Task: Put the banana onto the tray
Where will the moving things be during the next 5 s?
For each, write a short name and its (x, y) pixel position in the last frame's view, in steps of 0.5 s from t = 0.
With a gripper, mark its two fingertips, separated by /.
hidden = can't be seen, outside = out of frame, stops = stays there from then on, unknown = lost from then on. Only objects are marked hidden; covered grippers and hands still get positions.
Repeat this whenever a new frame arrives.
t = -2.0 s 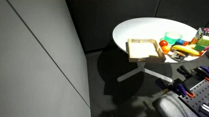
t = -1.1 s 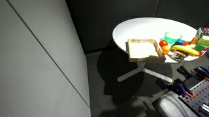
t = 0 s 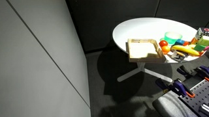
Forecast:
gripper: outside outside/(207, 6) (206, 14)/(196, 17) (205, 18)/(195, 21) (204, 20)/(195, 23) (198, 28)/(189, 32) (196, 35)/(187, 39) (192, 40)/(184, 44) (189, 44)/(181, 48) (188, 46)/(180, 51) (184, 49)/(181, 51)

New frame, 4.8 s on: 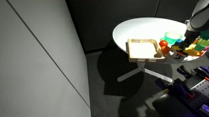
yellow banana: (185, 50) (186, 47) (185, 44) (178, 41) (169, 42) (162, 46) (156, 49) (151, 52) (147, 55) stops
gripper: (186, 49)/(180, 52) (184, 47)/(181, 49) (183, 42)/(179, 43) (175, 39)/(171, 41) (167, 39)/(163, 41) (159, 43)/(155, 45) (152, 47)/(149, 49) (149, 50)/(146, 52) (151, 49)/(144, 53) (157, 46)/(150, 50) (168, 42)/(159, 46)

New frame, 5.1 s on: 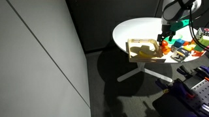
blue block: (179, 43) (179, 43) (179, 43) (179, 43) (179, 43) (179, 43) (178, 43) (179, 41) (182, 36) (190, 31) (200, 28)
gripper: (169, 41)/(161, 45) (180, 39)/(171, 43) (184, 39)/(175, 43) (184, 39)/(176, 42) (185, 40)/(176, 43) (185, 41)/(176, 44) (183, 43)/(177, 45) (183, 41)/(178, 43) (186, 36)/(181, 38) (196, 29)/(190, 31) (207, 26)/(201, 28)

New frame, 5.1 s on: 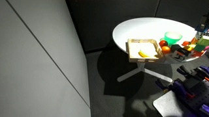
blue block: (201, 28) (205, 31) (208, 33) (207, 34) (206, 35) stops
gripper: (208, 26)/(202, 29) outside outside outside outside/(208, 36) outside/(208, 36) outside/(208, 37) outside/(207, 36) outside/(206, 35) outside/(206, 32) outside/(205, 28)

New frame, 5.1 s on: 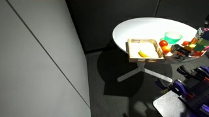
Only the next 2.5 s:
gripper: outside/(205, 27) outside/(205, 24) outside outside outside outside

